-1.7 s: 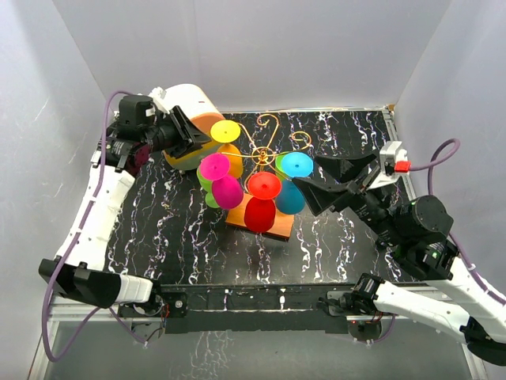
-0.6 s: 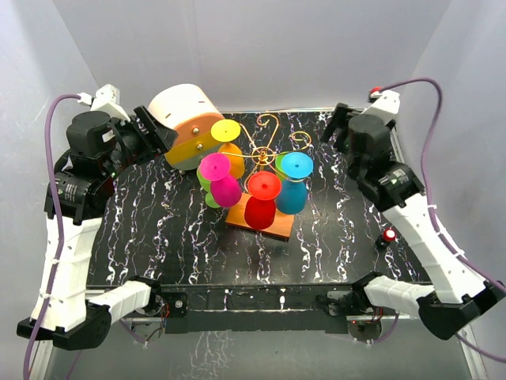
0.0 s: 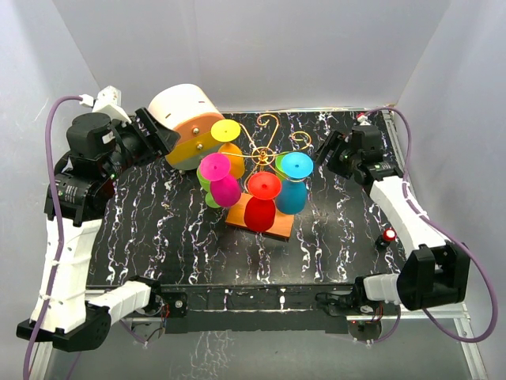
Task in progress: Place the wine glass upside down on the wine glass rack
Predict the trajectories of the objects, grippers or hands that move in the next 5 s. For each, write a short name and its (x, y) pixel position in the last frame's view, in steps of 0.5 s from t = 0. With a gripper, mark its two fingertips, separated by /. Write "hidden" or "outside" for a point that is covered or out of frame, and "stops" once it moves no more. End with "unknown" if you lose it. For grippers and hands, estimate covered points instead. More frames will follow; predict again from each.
green plastic wine glass: (288, 172) (290, 171) (300, 170) (327, 141) (345, 121) (338, 120) (331, 126) (329, 127) (327, 125) (323, 122) (318, 117)
robot's left gripper: (158, 143)/(177, 134) (156, 141)/(176, 133) (155, 142)/(174, 133) (171, 135)/(194, 128) (189, 126)/(208, 120) (255, 133)/(260, 128) (295, 129)/(298, 121) (303, 116)/(304, 104) (305, 112)/(304, 102) (307, 100)/(306, 98) (305, 94)/(305, 92)
robot's right gripper: (312, 157)/(328, 166) (296, 166)/(308, 169) (312, 168)/(314, 169) (344, 142)/(345, 143) (372, 123)/(374, 123) (360, 119)/(361, 119) (357, 121)/(359, 121) (352, 124)/(354, 123) (353, 120)/(354, 120) (345, 122)/(347, 121) (331, 137)/(350, 126)

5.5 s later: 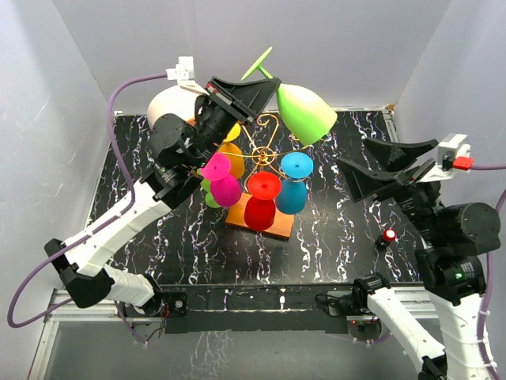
green plastic wine glass: (300, 105) (304, 101) (318, 113) (324, 119) (324, 119) (322, 115) (332, 103) (339, 106) (316, 123) (299, 132) (291, 138)
robot's left gripper: (277, 79)/(278, 79) (294, 81)/(295, 82) (317, 101)/(318, 104) (325, 111)/(326, 115) (327, 114)/(328, 117) (325, 110)/(327, 116) (313, 100)/(325, 132) (261, 114)/(277, 142) (201, 146)/(223, 161) (186, 156)/(210, 167) (185, 156)/(210, 167)
robot's right gripper: (338, 157)/(362, 139) (342, 115)/(350, 107) (333, 90)/(334, 98) (339, 87)/(339, 93) (334, 100)/(336, 104) (333, 104)/(333, 105) (347, 97)/(347, 97) (350, 100)/(351, 101) (320, 112)/(321, 113) (303, 121)/(303, 122) (296, 125)/(296, 126)

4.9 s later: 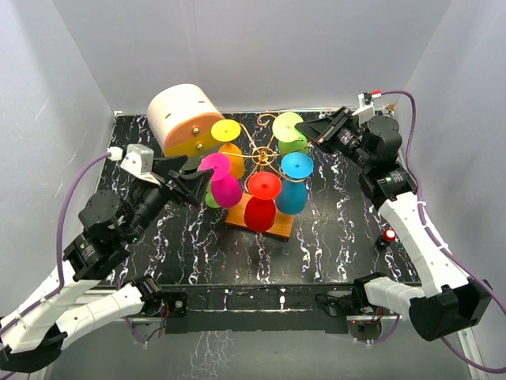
green plastic wine glass: (291, 137) (290, 141) (294, 144) (305, 149) (309, 148) (310, 143) (308, 149) (297, 149) stops
robot's left gripper: (188, 156)/(213, 167) (186, 155)/(211, 166) (186, 155)/(211, 165) (185, 154)/(211, 163) (182, 154)/(208, 162) (181, 154)/(207, 163) (180, 155)/(206, 163) (177, 156)/(203, 164) (162, 172)/(196, 173) (155, 189)/(183, 181) (175, 188)/(196, 179)
robot's right gripper: (298, 124)/(298, 125) (294, 127)/(295, 128) (299, 131)/(299, 132) (309, 136)/(309, 136) (313, 133)/(313, 134) (313, 130)/(314, 130) (308, 126)/(309, 128) (305, 121)/(314, 129) (312, 120)/(327, 131) (334, 114)/(350, 126) (337, 118)/(353, 130)

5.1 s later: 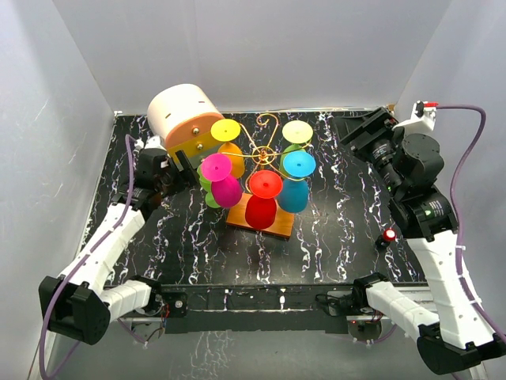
green plastic wine glass: (211, 183) (211, 183) (206, 183) (203, 183) (172, 160) (154, 131) (171, 111) (186, 105) (192, 108) (193, 112) (195, 113)
robot's left gripper: (176, 184)/(196, 175) (187, 177)/(196, 173) (191, 178)/(194, 177) (188, 181)/(188, 181) (149, 158)/(150, 158) (129, 135)/(130, 135) (142, 111)/(143, 111) (157, 106)/(158, 106) (163, 107)/(163, 107) (165, 111)/(166, 112) (148, 132)/(166, 139)
robot's right gripper: (337, 118)/(353, 130) (336, 120)/(352, 132) (340, 120)/(355, 131) (328, 122)/(341, 131) (308, 110)/(315, 117) (252, 119)/(257, 123) (223, 103)/(225, 110) (221, 90)/(218, 102) (215, 86)/(213, 97) (216, 87)/(216, 88) (219, 85)/(219, 86)

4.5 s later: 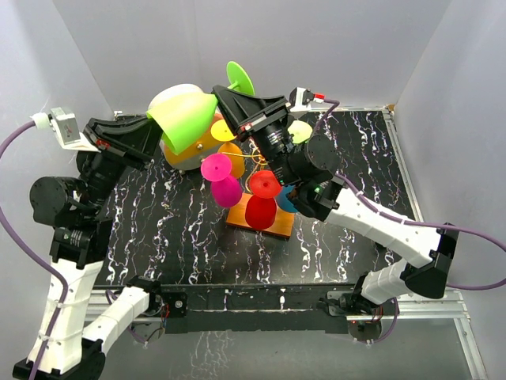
green plastic wine glass: (193, 112) (195, 113) (182, 127) (174, 135) (174, 137) (171, 141) (172, 139) (156, 130) (141, 130) (184, 115) (203, 86)
robot's left gripper: (165, 111)/(166, 112) (146, 135)/(164, 141) (104, 138)/(120, 134) (153, 134)/(153, 120) (155, 128)/(152, 118) (161, 124)/(161, 122) (164, 125)/(164, 125) (145, 119)/(146, 119) (130, 122)/(131, 122) (179, 98)/(179, 98) (200, 69)/(201, 69)
robot's right gripper: (216, 87)/(216, 88) (219, 85)/(219, 86) (174, 107)/(176, 106) (171, 123)/(173, 120) (167, 130)/(169, 127) (165, 136)/(166, 133) (162, 135)/(164, 131) (173, 158)/(191, 125) (226, 169)/(244, 136) (282, 181)/(297, 150) (298, 183)/(311, 155)

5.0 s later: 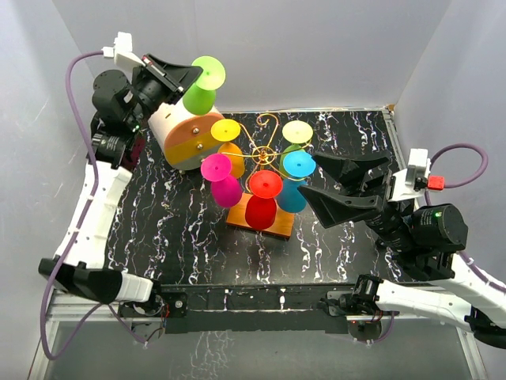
green plastic wine glass: (203, 85) (230, 99) (246, 117) (247, 131) (259, 136) (266, 131) (261, 126) (255, 126) (253, 132) (259, 139) (261, 139)
robot's left gripper: (201, 69)/(201, 68) (228, 76)/(228, 76) (243, 96)/(244, 96) (250, 110)/(250, 110) (263, 115)/(263, 115) (271, 109)/(271, 109) (267, 103)/(267, 103) (261, 104)/(261, 104) (258, 111)/(259, 110) (249, 107)/(256, 102) (222, 109)/(248, 98)
robot's right gripper: (298, 183)/(311, 155) (293, 186)/(305, 160) (295, 185)/(307, 162) (292, 185)/(305, 163) (292, 184)/(305, 162) (298, 183)/(311, 162) (299, 183)/(312, 162) (298, 183)/(311, 162) (294, 183)/(308, 162) (292, 183)/(306, 162) (293, 171)/(312, 162)

